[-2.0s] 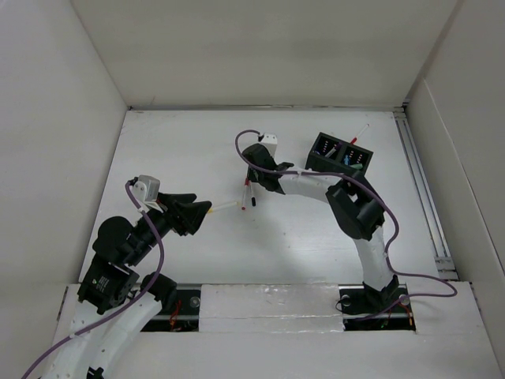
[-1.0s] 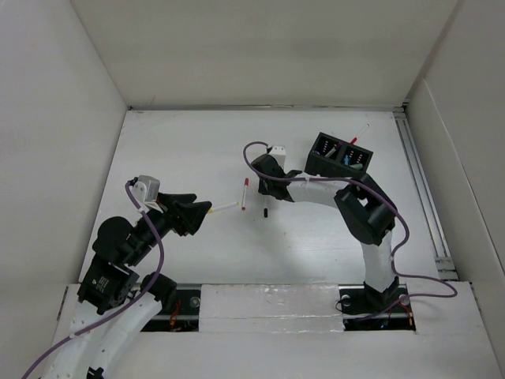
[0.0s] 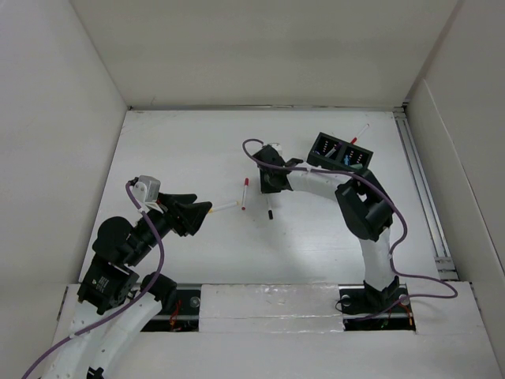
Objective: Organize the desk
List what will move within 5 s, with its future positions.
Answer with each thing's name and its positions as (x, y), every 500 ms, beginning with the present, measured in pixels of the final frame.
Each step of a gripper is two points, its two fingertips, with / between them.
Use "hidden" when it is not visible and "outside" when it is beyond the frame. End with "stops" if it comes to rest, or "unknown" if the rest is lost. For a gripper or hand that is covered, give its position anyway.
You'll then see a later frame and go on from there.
white marker with black cap: (268, 203) (278, 183) (324, 124) hidden hidden hidden (328, 151) stops
robot's right gripper: (265, 191)/(267, 190) (277, 172)/(279, 172) (333, 106)/(334, 107) (351, 112)/(353, 113) (346, 126)/(348, 127) (329, 130)/(340, 136) (264, 134)/(264, 134) (244, 184)/(252, 184) (255, 186)/(255, 186) (267, 200)/(270, 200) (252, 188)/(260, 188)

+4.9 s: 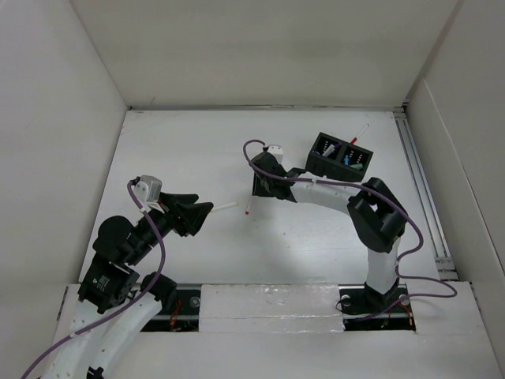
white marker with red cap: (251, 199) (254, 199) (266, 210) (271, 213) (271, 213) (274, 213) (290, 195) (322, 146) hidden hidden (328, 149)
robot's right gripper: (255, 190)/(262, 190) (255, 191)/(255, 191) (269, 205)/(272, 205) (264, 199)/(269, 199) (266, 200)/(271, 199) (270, 198)/(270, 198) (279, 178)/(279, 178) (341, 120)/(341, 120) (346, 120)/(346, 120) (335, 124)/(342, 128) (284, 130)/(284, 130)

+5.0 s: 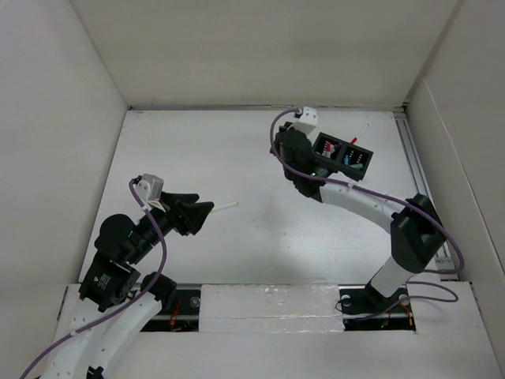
white marker with yellow cap: (221, 208) (221, 208) (221, 207) (225, 205) (239, 205) (261, 217) (261, 219) (261, 219) (276, 215) (311, 160) (332, 137)
robot's left gripper: (199, 194)/(213, 202) (185, 195)/(199, 202) (187, 194)/(201, 202) stops
robot's right gripper: (278, 133)/(278, 133) (232, 195)/(241, 195) (221, 208)/(235, 207) (220, 195)/(229, 195) (235, 194)/(237, 194) (256, 207)/(263, 206) (254, 207)/(260, 206) (258, 205)/(259, 205) (272, 202)/(273, 202) (309, 140)/(310, 140) (345, 118)/(346, 119)

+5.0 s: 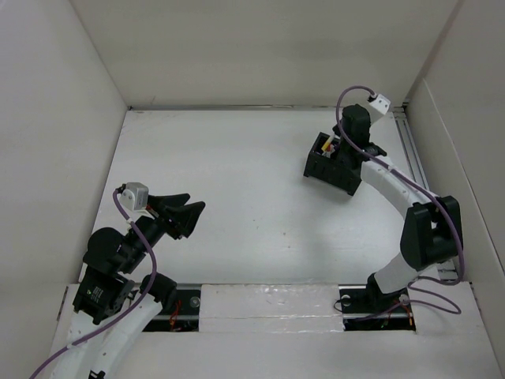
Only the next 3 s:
white marker with yellow cap: (333, 136) (332, 141) hidden hidden (335, 150) stops
robot's left gripper: (189, 194)/(203, 201) (190, 194)/(204, 201) (191, 194)/(206, 202) (193, 199)/(209, 215) (186, 201)/(202, 217) stops
robot's right gripper: (345, 118)/(346, 119) (344, 124)/(346, 125) (319, 119)/(341, 132) (294, 139)/(313, 136) (340, 213)/(347, 192) (348, 203)/(357, 190) (330, 200)/(342, 191)

